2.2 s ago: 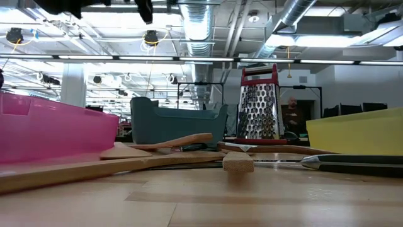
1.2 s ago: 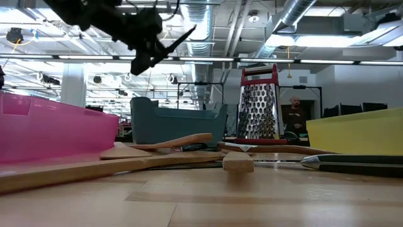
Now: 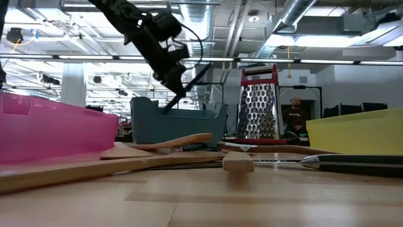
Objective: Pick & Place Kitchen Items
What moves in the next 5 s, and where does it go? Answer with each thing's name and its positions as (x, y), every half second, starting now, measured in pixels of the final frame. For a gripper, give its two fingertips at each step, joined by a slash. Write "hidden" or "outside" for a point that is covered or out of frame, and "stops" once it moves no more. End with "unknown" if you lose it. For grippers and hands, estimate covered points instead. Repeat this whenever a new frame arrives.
black knife: (187, 88) (186, 97) (186, 105) (185, 112) hidden hidden hidden hidden hidden hidden hidden
curved wooden spatula: (169, 143) (169, 143) (169, 143) (169, 143) (169, 143) (169, 143) (169, 143) (168, 143) (164, 144) (164, 146) (183, 101)
pink plastic bin: (55, 128) (55, 128) (55, 128) (55, 128) (55, 128) (55, 128) (55, 128) (55, 128) (54, 128) (47, 128) (47, 128)
dark wooden utensil with white label: (277, 149) (277, 149) (277, 149) (277, 149) (277, 149) (277, 149) (277, 149) (277, 149) (280, 150) (297, 150) (305, 153)
black peeler: (192, 148) (192, 148) (192, 148) (192, 148) (192, 148) (192, 148) (192, 148) (192, 148) (193, 147) (198, 147) (200, 147)
robot's left gripper: (184, 96)/(184, 96) (178, 120)/(178, 120) (171, 123)/(172, 123) (172, 122)/(172, 124) (178, 110)/(180, 111) (183, 11)/(177, 5) (181, 83)/(166, 83) (178, 132)/(158, 135) (173, 148)/(158, 152) (169, 149)/(166, 149) (193, 93)/(191, 93)

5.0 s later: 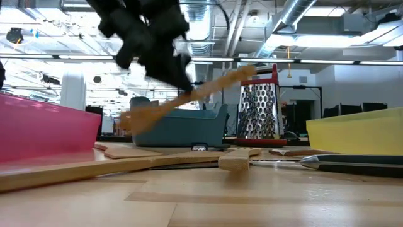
curved wooden spatula: (183, 101) (189, 143) (187, 147) (187, 147) (187, 147) (190, 145) (191, 116) (164, 35) hidden hidden (127, 7)
flat wooden turner: (127, 151) (127, 151) (127, 151) (127, 151) (125, 151) (121, 152) (108, 153) stops
robot's left gripper: (193, 93)/(191, 93) (181, 3)/(181, 3) (197, 65)/(187, 62) (195, 128)/(170, 131) (188, 153)/(163, 158) (181, 154)/(176, 155) (202, 122)/(199, 124) outside outside outside outside

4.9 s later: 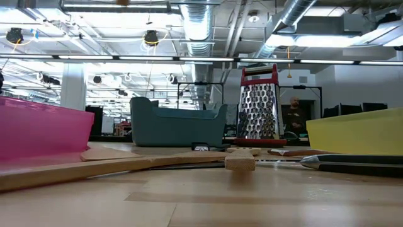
curved wooden spatula: (123, 2) (142, 26) hidden hidden hidden hidden hidden (166, 13) (172, 15) (180, 17) (190, 20)
robot's left gripper: outside (159, 19)/(162, 20) (172, 15)/(173, 18) outside outside outside outside outside outside outside outside

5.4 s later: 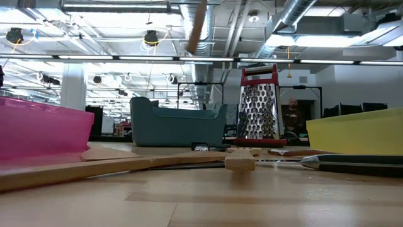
curved wooden spatula: (198, 22) (307, 50) (368, 71) (365, 98) (359, 115) (356, 129) stops
robot's left gripper: outside outside outside outside outside outside (189, 38)/(193, 31) (199, 99)/(204, 94) (203, 102)/(216, 100) (201, 116)/(215, 112) (215, 40)/(220, 20)
robot's right gripper: outside (285, 2)/(288, 8) (328, 58)/(334, 61) (334, 91)/(341, 93) (331, 95)/(341, 97) (314, 83)/(325, 89) (296, 68)/(307, 77) (295, 68)/(306, 77) (294, 67)/(305, 77) (293, 67)/(303, 76) (261, 59)/(266, 71)

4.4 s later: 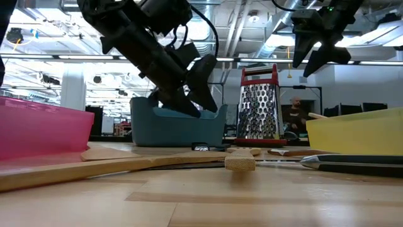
thick-handled wooden spatula: (241, 158) (241, 158) (241, 158) (241, 158) (241, 158) (241, 158) (239, 158) (234, 158) (234, 158) (231, 158) (229, 158)
small black-handled utensil: (220, 148) (220, 148) (220, 148) (220, 148) (220, 148) (220, 148) (226, 148) (232, 148) stops
robot's left gripper: (201, 114)/(215, 109) (217, 76)/(224, 58) outside outside outside outside outside outside outside outside outside
robot's right gripper: (293, 67)/(303, 76) (274, 59)/(281, 71) (226, 96)/(229, 100) (222, 126)/(213, 121) (228, 146)/(220, 141) (217, 138)/(210, 133) (236, 146)/(229, 143) (231, 132)/(223, 130) (237, 138)/(229, 136) (238, 138)/(226, 135) (247, 151)/(234, 147)

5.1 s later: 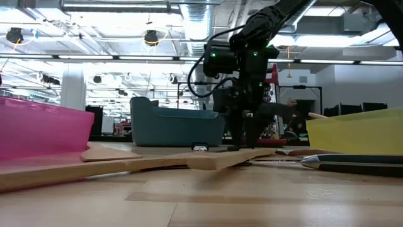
black peeler: (200, 147) (179, 145) stops
small black-handled utensil: (236, 148) (236, 148) (227, 133) (231, 63) hidden hidden hidden hidden (222, 1) hidden hidden
robot's right gripper: (247, 151)/(235, 147) (242, 152)/(238, 150) (232, 134)/(228, 133) (234, 64)/(232, 66) outside outside outside outside outside outside outside

